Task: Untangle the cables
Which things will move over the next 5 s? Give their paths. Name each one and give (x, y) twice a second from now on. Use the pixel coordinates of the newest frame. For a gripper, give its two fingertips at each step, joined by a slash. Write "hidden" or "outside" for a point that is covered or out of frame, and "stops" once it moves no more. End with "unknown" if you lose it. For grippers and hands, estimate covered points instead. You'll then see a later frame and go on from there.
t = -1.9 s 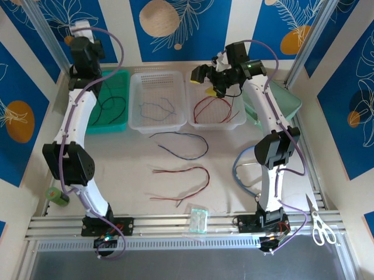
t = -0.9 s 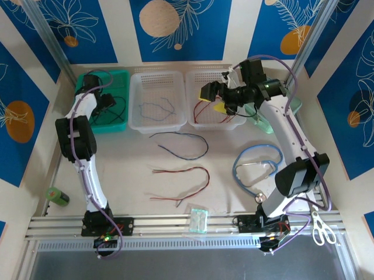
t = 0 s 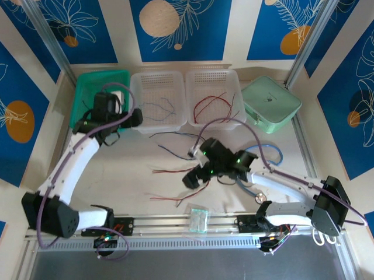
red cable: (182, 183) (182, 183) (182, 183) (182, 183) (182, 183) (182, 184) (183, 180) (180, 170) (176, 157) (177, 149) (178, 146)
black cable: (186, 185) (186, 185) (186, 185) (186, 185) (186, 185) (186, 185) (186, 181) (184, 170) (180, 158) (180, 151) (180, 148)
robot's left gripper: (115, 118)/(137, 115) (129, 153)/(147, 148) (130, 165)/(144, 158) (134, 163)/(148, 155) (134, 164)/(148, 156) (134, 164)/(148, 157) (135, 164)/(148, 157) (136, 160)/(148, 153) (147, 137)/(155, 134) (170, 130)/(175, 129) (177, 133)/(179, 133)
robot's right gripper: (186, 179)/(201, 166) (184, 208)/(182, 186) (184, 200)/(182, 194) (185, 203)/(183, 197) (185, 205)/(182, 200) (183, 204)/(180, 200) (180, 199)/(180, 199) (177, 175)/(177, 175) (180, 144)/(180, 144) (180, 139)/(180, 138) (179, 134)/(179, 134)

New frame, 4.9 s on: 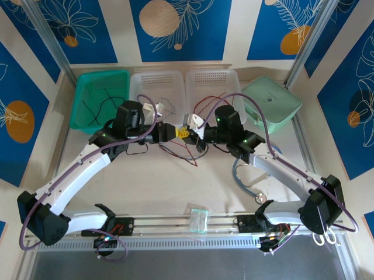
red cable: (178, 146) (178, 145) (178, 143) (177, 142) (176, 143) (179, 142) (196, 128) (214, 100) (227, 84) (251, 89) (285, 103)
black cable: (180, 148) (180, 148) (181, 144) (181, 142) (181, 142) (182, 139) (188, 129) (182, 107) (169, 90) (143, 92) (94, 99)
robot's left gripper: (176, 133)/(179, 133) (178, 132)/(178, 132) (181, 125)/(181, 125) (181, 123)/(181, 123) (180, 124)/(180, 124) (173, 115)/(173, 115) (168, 112)/(168, 112) (153, 90)/(153, 90) (125, 85)/(125, 85) (97, 83)/(97, 83) (63, 89)/(63, 89)
robot's right gripper: (179, 134)/(179, 134) (179, 139)/(181, 128) (182, 139)/(186, 127) (177, 139)/(180, 130) (178, 133)/(178, 133) (188, 139)/(188, 139) (214, 120)/(214, 120) (231, 95)/(231, 95) (254, 82)/(255, 82) (285, 87)/(286, 87) (307, 99)/(307, 99)

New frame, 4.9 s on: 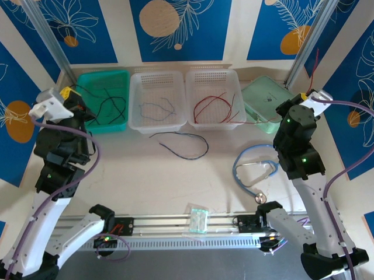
red cable: (283, 104) (289, 102) (295, 100) (300, 98) (289, 94) (290, 94) (286, 98) (266, 84) (244, 80) (221, 96) (212, 104)
black cable: (95, 100) (90, 96) (85, 92) (80, 87) (94, 105) (99, 111) stops
robot's left gripper: (68, 88)/(69, 88) (69, 60)/(69, 60) (69, 21)/(69, 21) (58, 31)/(58, 30) (87, 76)/(87, 76) (104, 98)/(104, 98) (109, 111)/(117, 105) (97, 77)/(115, 69) (128, 107)/(146, 102) (128, 112)/(146, 107) (131, 123)/(147, 117)
robot's right gripper: (306, 97)/(306, 97) (308, 97)/(308, 97) (321, 87)/(321, 87) (322, 81)/(322, 81) (306, 75)/(306, 75) (308, 78)/(308, 78) (302, 79)/(302, 79) (287, 71)/(287, 71) (257, 31)/(257, 31) (235, 48)/(235, 48) (222, 108)/(222, 108)

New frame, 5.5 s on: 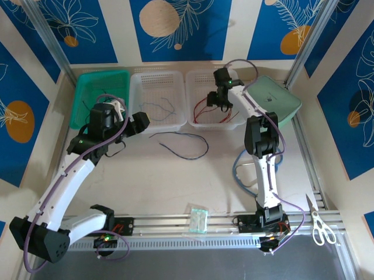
robot's left gripper: (131, 125)/(147, 119) (131, 126)/(147, 119) (135, 139)/(150, 132) (137, 149)/(150, 141) (137, 148)/(150, 140) (137, 147)/(150, 139) (149, 143)/(156, 137) (160, 141)/(165, 137) (164, 137)/(168, 134) (167, 131)/(169, 129) (167, 132)/(169, 130)
robot's right gripper: (213, 104)/(225, 104) (212, 80)/(230, 78) (180, 129)/(189, 120) (172, 151)/(177, 146) (173, 155)/(176, 152) (177, 157)/(177, 157) (185, 152)/(185, 152) (181, 150)/(181, 150) stops

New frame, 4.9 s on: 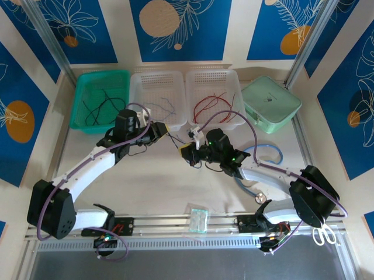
blue cable: (186, 150) (186, 150) (186, 149) (185, 148) (184, 147) (183, 147) (182, 148) (181, 145) (178, 140) (189, 116) (196, 105)
black cable: (183, 149) (183, 149) (183, 148) (183, 147) (182, 146) (181, 147) (180, 147) (179, 144) (176, 138) (185, 112) (192, 110)
robot's left gripper: (167, 131)/(169, 130) (168, 132)/(168, 132) (172, 129)/(172, 129) (176, 125)/(176, 125) (177, 126)/(177, 126) (177, 125)/(177, 125) (177, 124)/(177, 124) (174, 121)/(175, 121) (171, 100)/(171, 100) (160, 81)/(160, 81) (149, 78)/(149, 78)
robot's right gripper: (180, 149)/(180, 149) (179, 150)/(182, 148) (188, 136)/(191, 133) (179, 134)/(180, 132) (179, 131)/(180, 128) (179, 131)/(179, 130) (179, 130)/(179, 130) (184, 125)/(184, 125) (184, 111)/(184, 111) (190, 87)/(190, 87) (201, 74)/(201, 74)

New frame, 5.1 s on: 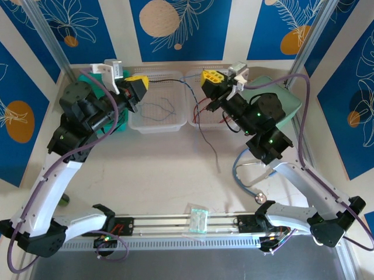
blue cable: (196, 104) (205, 95) (214, 87) (222, 84) (242, 80) (258, 86) (259, 103) (256, 101) (252, 95) (247, 90) (244, 91)
black cable: (193, 111) (181, 102) (168, 94) (155, 91) (135, 112) (128, 130) (130, 123) (118, 89) (97, 66) (90, 72) (104, 90)
robot's left gripper: (146, 78)/(146, 78) (138, 78)/(138, 78) (114, 82)/(114, 82) (91, 92)/(91, 92) (71, 101)/(71, 101) (74, 96)/(74, 96) (97, 66)/(97, 66) (93, 22)/(93, 22) outside (51, 2)/(51, 2) (102, 74)/(102, 74)
robot's right gripper: (204, 72)/(204, 72) (223, 65)/(223, 65) (249, 64)/(250, 64) (272, 68)/(272, 68) (288, 74)/(289, 74) (295, 78)/(295, 78) (288, 80)/(288, 80) (286, 76)/(286, 76) (280, 66)/(281, 66) (275, 56)/(275, 56) (272, 62)/(272, 62)

